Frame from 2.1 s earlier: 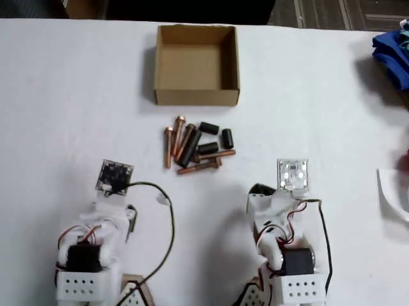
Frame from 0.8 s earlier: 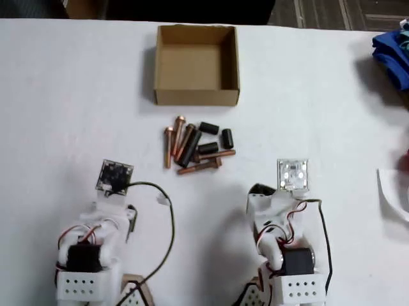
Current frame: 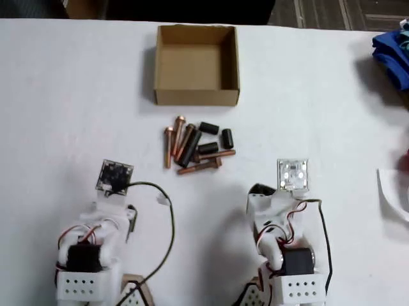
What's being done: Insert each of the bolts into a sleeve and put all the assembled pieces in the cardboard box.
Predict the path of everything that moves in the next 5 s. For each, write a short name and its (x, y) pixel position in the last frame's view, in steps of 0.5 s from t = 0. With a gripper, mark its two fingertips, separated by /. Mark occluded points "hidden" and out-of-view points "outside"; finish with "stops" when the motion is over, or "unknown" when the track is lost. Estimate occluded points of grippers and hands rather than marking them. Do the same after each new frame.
left gripper: (117, 185)/(123, 187) (118, 185)/(123, 187) (123, 187)/(129, 189) (136, 189)/(141, 191) (93, 169)/(116, 169) (85, 166)/(115, 171) (80, 155)/(111, 159) (88, 164)/(112, 170) (91, 182)/(114, 187) (88, 179)/(111, 184) (87, 173)/(110, 178)
right gripper: (257, 185)/(263, 185) (257, 185)/(263, 185) (257, 185)/(263, 185) (257, 185)/(263, 185) (257, 185)/(263, 185) (257, 185)/(263, 185) (257, 185)/(263, 185) (257, 185)/(263, 185) (257, 185)/(263, 185) (270, 172)/(276, 172) (269, 164)/(276, 164)

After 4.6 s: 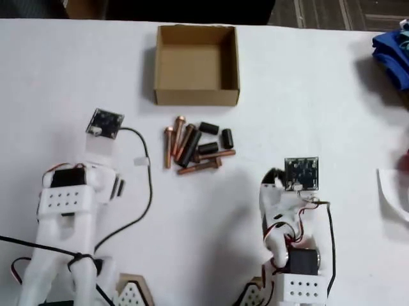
left gripper: (88, 178)/(111, 183) (87, 172)/(110, 177) stops
right gripper: (273, 169)/(279, 170) (268, 163)/(275, 163) (263, 157)/(271, 156) (243, 149)/(255, 145) (229, 141)/(246, 136) (226, 136)/(244, 131) (222, 139)/(240, 133) (221, 139)/(239, 134) (221, 136)/(236, 133) (223, 135)/(236, 133) (228, 136)/(240, 134)

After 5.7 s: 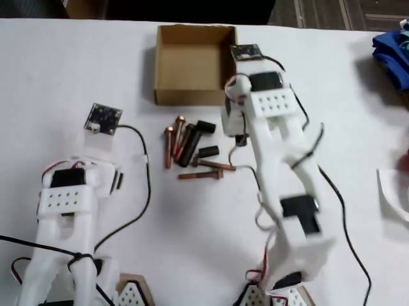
short black sleeve: (240, 137) (241, 141) (241, 150) (241, 159) (241, 159) (241, 157) (242, 144) (232, 138) (226, 131) stops
copper bolt: (168, 147) (168, 147) (168, 147) (168, 147) (167, 147) (164, 140) hidden (180, 110) (181, 96) (192, 95) (205, 96)
left gripper: (87, 172)/(111, 177) (110, 164)/(133, 167) (136, 152)/(156, 153) (156, 140)/(172, 142) (160, 139)/(171, 141) (161, 130)/(170, 132) (167, 117)/(176, 118) (174, 110)/(183, 112) (176, 94)/(186, 97) (187, 92)/(197, 95) (201, 93)/(211, 96)
right gripper: (234, 137)/(247, 135) (234, 141)/(248, 140) (234, 149)/(249, 149) (234, 159)/(249, 158) (233, 159)/(249, 158) (234, 156)/(249, 155) (235, 141)/(249, 140) (225, 135)/(238, 132) (218, 130)/(233, 126) stops

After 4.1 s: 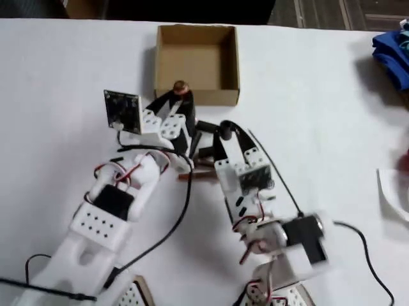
short black sleeve: (226, 130) (226, 131) (226, 131) (226, 132) hidden hidden hidden hidden (219, 120) (220, 102) (222, 79)
copper bolt: (181, 93) (194, 95) (208, 97) (219, 99) (221, 105) (221, 116) (224, 119) hidden (219, 118) (220, 100) (222, 77)
left gripper: (176, 91)/(187, 93) (190, 92)/(200, 95) (204, 94)/(214, 97) (215, 96)/(225, 100) (217, 103)/(227, 107) (217, 114)/(226, 118) (217, 114)/(245, 125) (208, 99)/(242, 110) (139, 102)/(178, 107) (123, 111)/(161, 115) (123, 121)/(159, 125)
right gripper: (217, 129)/(233, 125) (218, 130)/(233, 126) (218, 131)/(233, 126) (219, 131)/(233, 127) (219, 131)/(233, 127) (219, 131)/(233, 128) (220, 132)/(234, 128) (220, 131)/(234, 128) (213, 120)/(228, 115) (213, 100)/(228, 96) (214, 79)/(229, 75)

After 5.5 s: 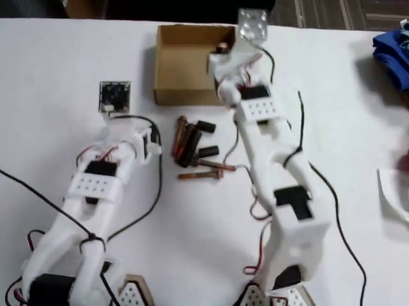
short black sleeve: (223, 56) hidden hidden hidden hidden hidden hidden hidden hidden (231, 77) (231, 77)
copper bolt: (223, 55) hidden (223, 58) (223, 65) (221, 68) (220, 69) (220, 72) (220, 75) (225, 77) (229, 78) (231, 78)
left gripper: (123, 130)/(157, 135) (124, 138)/(155, 144) stops
right gripper: (216, 57)/(230, 54) (217, 60)/(231, 57) (217, 61)/(231, 58) (217, 68)/(230, 65) (215, 71)/(228, 68) (214, 72)/(228, 69) (214, 74)/(228, 72) (215, 77)/(231, 75) (226, 77)/(244, 75) (236, 78)/(257, 76) (255, 85)/(275, 85)

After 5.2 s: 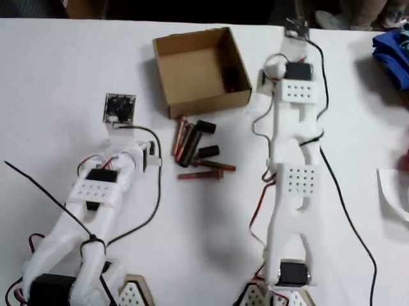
cardboard box: (202, 72) (202, 72) (194, 70) stops
short black sleeve: (231, 77) (231, 77) (224, 81) stops
copper bolt: (231, 78) (231, 78) (223, 83) stops
copper bolt: (213, 165) (213, 165) (213, 165) (213, 165) (213, 165) (213, 165) (213, 165) (213, 165) (213, 165) (213, 167) (212, 174)
copper bolt: (201, 175) (201, 175) (201, 175) (201, 175) (201, 175) (201, 175) (201, 175) (201, 175) (201, 175) (201, 177) (200, 187)
left gripper: (124, 142)/(155, 147) (123, 142)/(154, 148) (118, 142)/(149, 147) (115, 142)/(146, 146) stops
right gripper: (266, 89)/(284, 91) (259, 92)/(276, 92) (253, 90)/(271, 89) (256, 85)/(274, 84) (251, 92)/(272, 90) (239, 112)/(261, 107) (217, 148)/(235, 138) (213, 152)/(226, 139) (210, 156)/(216, 140) (207, 160)/(208, 141) (207, 164)/(209, 143)

